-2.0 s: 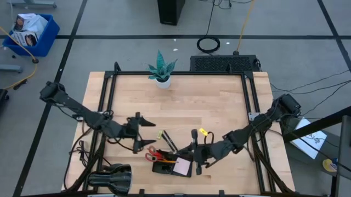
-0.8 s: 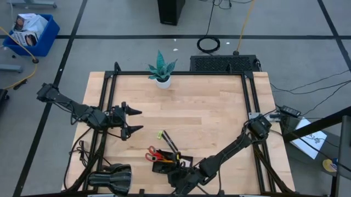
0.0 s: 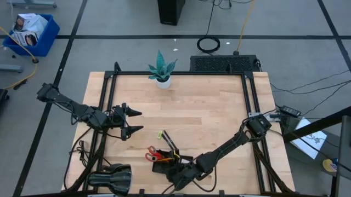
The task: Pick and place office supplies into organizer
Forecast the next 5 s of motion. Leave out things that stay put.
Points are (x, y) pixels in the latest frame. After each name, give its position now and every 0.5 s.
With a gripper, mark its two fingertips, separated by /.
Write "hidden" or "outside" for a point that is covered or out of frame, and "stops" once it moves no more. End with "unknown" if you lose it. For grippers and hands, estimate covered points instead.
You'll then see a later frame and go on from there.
robot's left gripper: (143, 114)/(144, 127) (143, 114)/(144, 126) (145, 115)/(146, 128) (145, 118)/(145, 131) (145, 119)/(145, 132) (147, 121)/(147, 134) (147, 119)/(149, 131) (147, 118)/(149, 129) (147, 118)/(148, 131) (145, 116)/(148, 126) (143, 121)/(143, 133)
robot's right gripper: (164, 169)/(164, 166) (161, 181)/(159, 176) (170, 156)/(170, 151) (183, 122)/(185, 118) (187, 127)/(187, 124) (190, 128)/(190, 124) (201, 121)/(201, 118) (210, 119)/(210, 115) (213, 119)/(212, 116) stops

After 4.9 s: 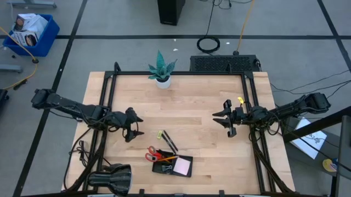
thick black pen: (171, 141) (171, 141) (171, 141) (171, 141) (171, 141) (171, 141) (171, 141) (171, 141) (171, 141) (171, 141) (180, 138)
thin black pen: (168, 143) (168, 143) (168, 143) (168, 143) (168, 143) (168, 143) (168, 143) (168, 143) (168, 143) (170, 142) (178, 136)
robot's left gripper: (143, 122)/(144, 133) (141, 122)/(145, 131) (145, 124)/(152, 130) (145, 125)/(152, 130) (146, 122)/(156, 126) (145, 123)/(156, 125) (147, 128)/(157, 132) (150, 129)/(160, 133) (152, 130)/(162, 134) (149, 130)/(159, 133) (146, 129)/(157, 133)

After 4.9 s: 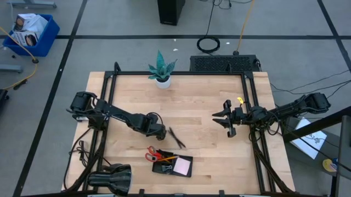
green eraser: hidden hidden hidden hidden hidden hidden hidden hidden (174, 127) (173, 139) (172, 150)
thick black pen: (177, 139) (195, 132) stops
thin black pen: (175, 138) (189, 131) stops
robot's left gripper: (147, 129)/(157, 133) (146, 129)/(157, 133) (149, 130)/(160, 135) (151, 132)/(159, 134) (154, 133)/(157, 134) (156, 130)/(158, 131) (163, 127)/(164, 128) (170, 121)/(171, 123) (174, 126)/(174, 128) (172, 143)/(171, 146) (173, 149)/(172, 152)

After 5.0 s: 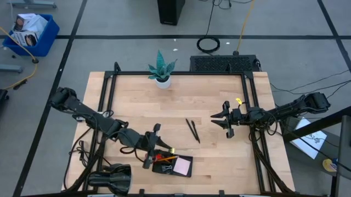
green eraser: (172, 150) (171, 155) (171, 156) (171, 155) (171, 154) (173, 157) (172, 159) stops
robot's left gripper: (173, 149)/(172, 152) (172, 155)/(171, 157) (171, 156)/(170, 159) (172, 153)/(171, 156) (171, 153)/(171, 156) (173, 156)/(173, 158) (171, 160)/(171, 162) stops
robot's right gripper: (211, 121)/(211, 118) (211, 121)/(211, 118) (211, 120)/(211, 117) (219, 111)/(218, 108) (214, 116)/(213, 113) (196, 145)/(195, 142) (184, 158)/(182, 152) (181, 164)/(179, 158) (177, 164)/(175, 159) (176, 164)/(173, 159) (172, 165)/(170, 160)

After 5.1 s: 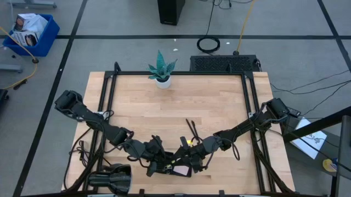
green eraser: (172, 161) (172, 161) (172, 161) (172, 164) (172, 167) (165, 169) stops
robot's left gripper: (172, 160)/(172, 162) (172, 160)/(172, 163) (172, 157)/(172, 162) (170, 152)/(169, 165) (162, 137)/(161, 151) (156, 142)/(151, 154) (146, 129)/(142, 139) stops
robot's right gripper: (172, 165)/(170, 161) (171, 163)/(171, 162) (171, 161)/(171, 160) (174, 163)/(174, 163) (177, 167)/(177, 166) (165, 170)/(165, 170) (165, 172)/(165, 171) (163, 171)/(163, 170) (163, 169)/(163, 167) (162, 177)/(161, 172) (174, 157)/(176, 152)

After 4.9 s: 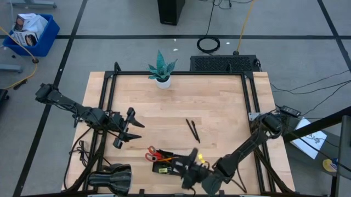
thick black pen: (196, 132) (196, 132) (196, 132) (196, 132) (196, 132) (196, 133) (195, 132) (190, 129) (185, 125) (181, 125) (177, 122)
thin black pen: (191, 129) (191, 129) (191, 129) (191, 129) (185, 131) (178, 134) (173, 136) (169, 138) (165, 139) stops
robot's left gripper: (145, 128)/(142, 137) (146, 127)/(142, 136) (147, 123)/(144, 132) (147, 124)/(144, 133) (147, 124)/(144, 133) (147, 124)/(144, 133) (147, 124)/(144, 133) (147, 123)/(144, 132) (147, 120)/(145, 128) (147, 120)/(145, 128) (152, 118)/(151, 126)
robot's right gripper: (170, 163)/(172, 158) (194, 123)/(197, 119) (195, 125)/(197, 122) (195, 135)/(197, 132) (197, 135)/(199, 131) (199, 136)/(201, 133) (199, 134)/(200, 133) (196, 130)/(197, 129) (189, 126)/(189, 125) (183, 127)/(183, 126) (180, 123)/(180, 122)

